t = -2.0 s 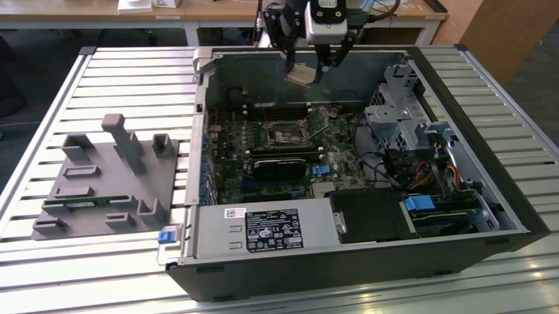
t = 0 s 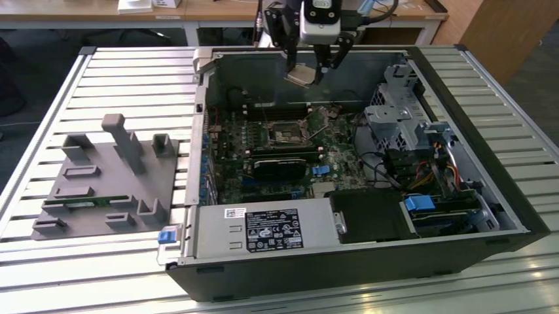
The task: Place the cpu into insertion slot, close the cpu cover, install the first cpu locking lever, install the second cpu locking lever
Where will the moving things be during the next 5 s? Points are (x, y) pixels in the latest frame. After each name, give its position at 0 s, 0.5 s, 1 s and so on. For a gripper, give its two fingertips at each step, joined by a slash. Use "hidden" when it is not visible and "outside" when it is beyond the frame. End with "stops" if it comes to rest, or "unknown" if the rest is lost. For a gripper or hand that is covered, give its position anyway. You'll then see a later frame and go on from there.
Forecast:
silver square cpu: (301, 76) (302, 77) (302, 77) (302, 78) (302, 80) (302, 82) (302, 84) (302, 87) (302, 90) (302, 94) (301, 97)
gripper: (316, 88)/(293, 79) (316, 89)/(294, 78) (316, 90)/(295, 79) (316, 92)/(296, 79) (316, 94)/(298, 80) (315, 96)/(299, 82) (314, 99)/(300, 84) (314, 103)/(301, 88) (312, 107)/(301, 91) (311, 111)/(301, 95) (310, 115)/(302, 98)

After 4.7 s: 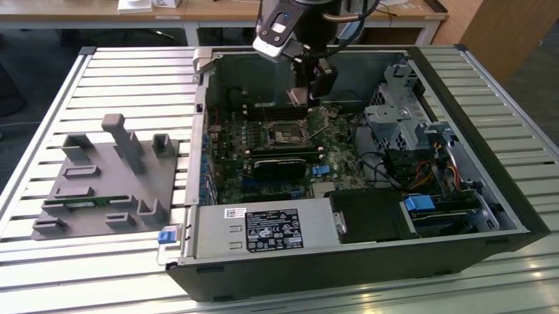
silver square cpu: (301, 95) (300, 98) (300, 101) (299, 103) (298, 106) (297, 108) (295, 110) (293, 112) (292, 114) stops
gripper: (311, 113)/(301, 96) (309, 116)/(302, 100) (308, 118)/(301, 101) (305, 120)/(299, 104) (304, 123)/(299, 106) (303, 125)/(299, 108) (302, 127)/(297, 111) (299, 129)/(295, 113) (298, 131)/(294, 115) stops

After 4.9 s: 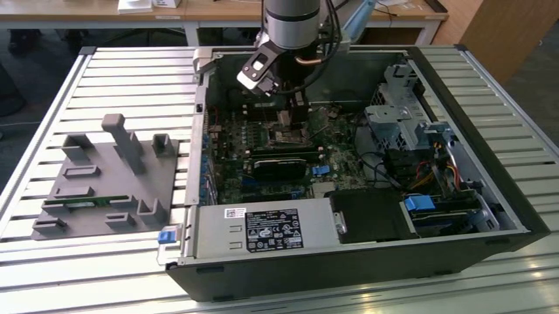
silver square cpu: (290, 118) (289, 120) (289, 122) (288, 123) (287, 125) (287, 127) (287, 128) stops
gripper: (295, 133)/(291, 117) (294, 135)/(290, 120) (293, 138)/(290, 122) (292, 139)/(289, 123) (292, 140)/(288, 125) (292, 141)/(288, 126) (291, 142)/(288, 127) stops

